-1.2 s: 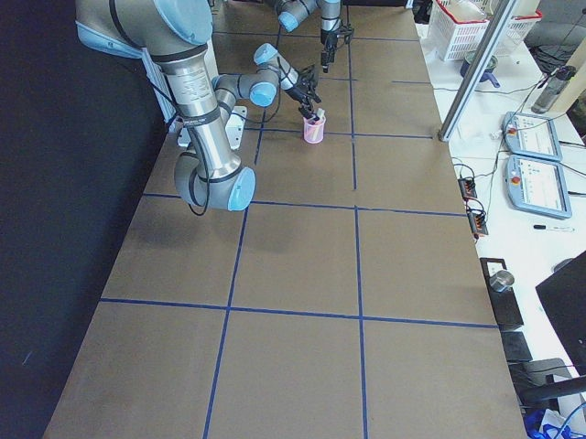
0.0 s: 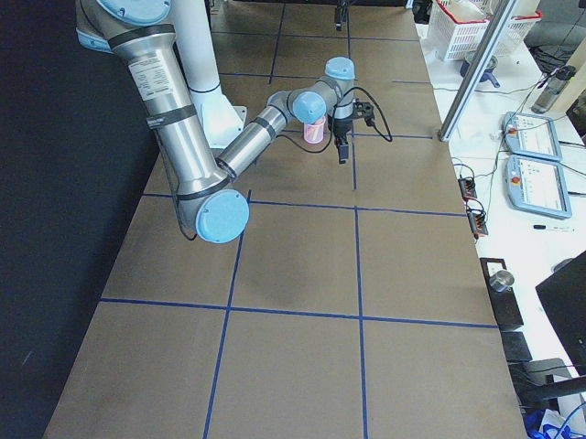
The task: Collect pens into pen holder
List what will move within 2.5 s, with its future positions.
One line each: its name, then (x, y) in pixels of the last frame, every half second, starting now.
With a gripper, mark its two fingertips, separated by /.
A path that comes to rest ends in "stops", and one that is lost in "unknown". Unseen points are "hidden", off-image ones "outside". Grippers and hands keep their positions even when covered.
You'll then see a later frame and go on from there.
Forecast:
robot's left gripper: (343, 18)/(338, 27) outside/(337, 1) outside outside stops
robot's right gripper: (338, 149)/(343, 167) (338, 198)/(348, 220) (322, 251)/(326, 280) (303, 273)/(303, 304) stops

